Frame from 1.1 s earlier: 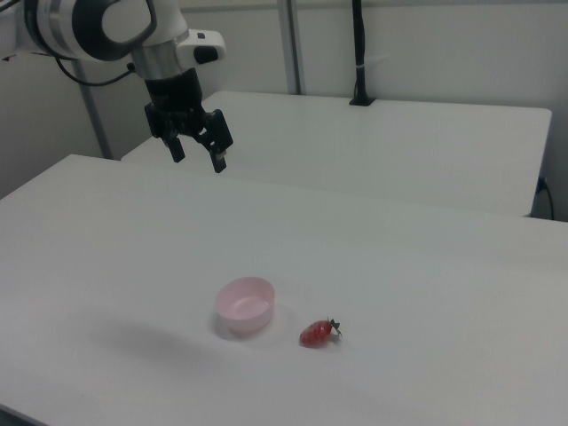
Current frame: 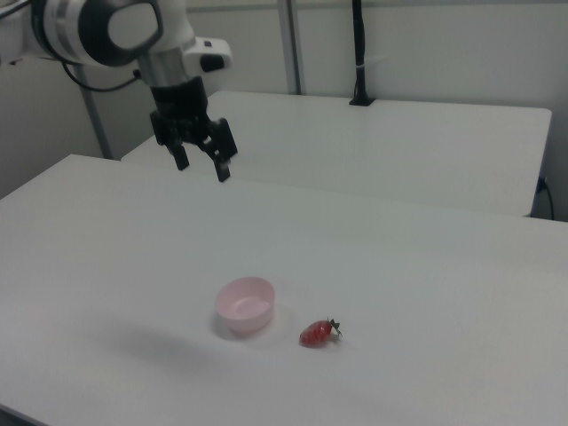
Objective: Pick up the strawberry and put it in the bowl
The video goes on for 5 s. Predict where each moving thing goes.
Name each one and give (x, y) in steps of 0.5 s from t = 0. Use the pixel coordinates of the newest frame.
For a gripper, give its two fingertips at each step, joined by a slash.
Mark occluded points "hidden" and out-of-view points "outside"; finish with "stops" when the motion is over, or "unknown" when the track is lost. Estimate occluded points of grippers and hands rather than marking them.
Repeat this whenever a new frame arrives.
red strawberry: (319, 334) (319, 334) (319, 334) (319, 334) (319, 335) (319, 337) (294, 311) (268, 285) (254, 279) (248, 292) (242, 304)
gripper: (225, 180)/(187, 170) (281, 256)/(248, 236) (317, 311)/(301, 280) (322, 345)/(313, 315) (327, 354)/(320, 327) (327, 349)/(324, 334) (326, 343)/(322, 329) (288, 294)/(283, 282) (258, 291)/(252, 281) (260, 303)/(246, 281) (251, 270)/(237, 250)

